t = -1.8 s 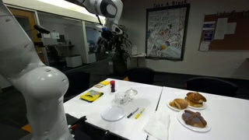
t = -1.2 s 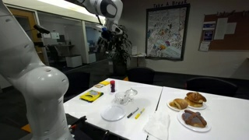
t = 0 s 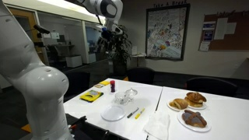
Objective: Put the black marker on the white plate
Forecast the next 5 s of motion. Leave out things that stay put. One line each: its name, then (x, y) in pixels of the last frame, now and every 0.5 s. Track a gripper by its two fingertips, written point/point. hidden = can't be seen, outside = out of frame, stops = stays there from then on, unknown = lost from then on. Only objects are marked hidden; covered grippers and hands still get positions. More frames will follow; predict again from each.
gripper: (106, 56)/(99, 52) (106, 56)/(99, 52) (106, 56)/(100, 52) (113, 61)/(104, 58) (126, 66)/(115, 66) (126, 67)/(115, 67) (128, 73)/(118, 73) (129, 81)/(119, 80) (128, 89)/(119, 85) (131, 95)/(121, 91) (134, 97)/(124, 93)

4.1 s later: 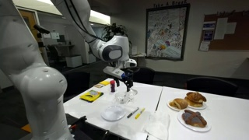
black marker: (133, 113) (133, 113) (133, 113) (133, 113) (133, 113) (133, 113) (133, 113) (133, 113) (133, 113) (133, 113) (131, 108)
gripper: (129, 90)/(119, 86) (133, 96)/(123, 92) (134, 97)/(124, 93) (136, 100)/(126, 96) (140, 106)/(130, 101) (142, 112)/(132, 106) (140, 110)/(131, 105) (138, 114)/(131, 108) (139, 113)/(135, 111) (137, 113)/(136, 112) (135, 108)/(134, 108)

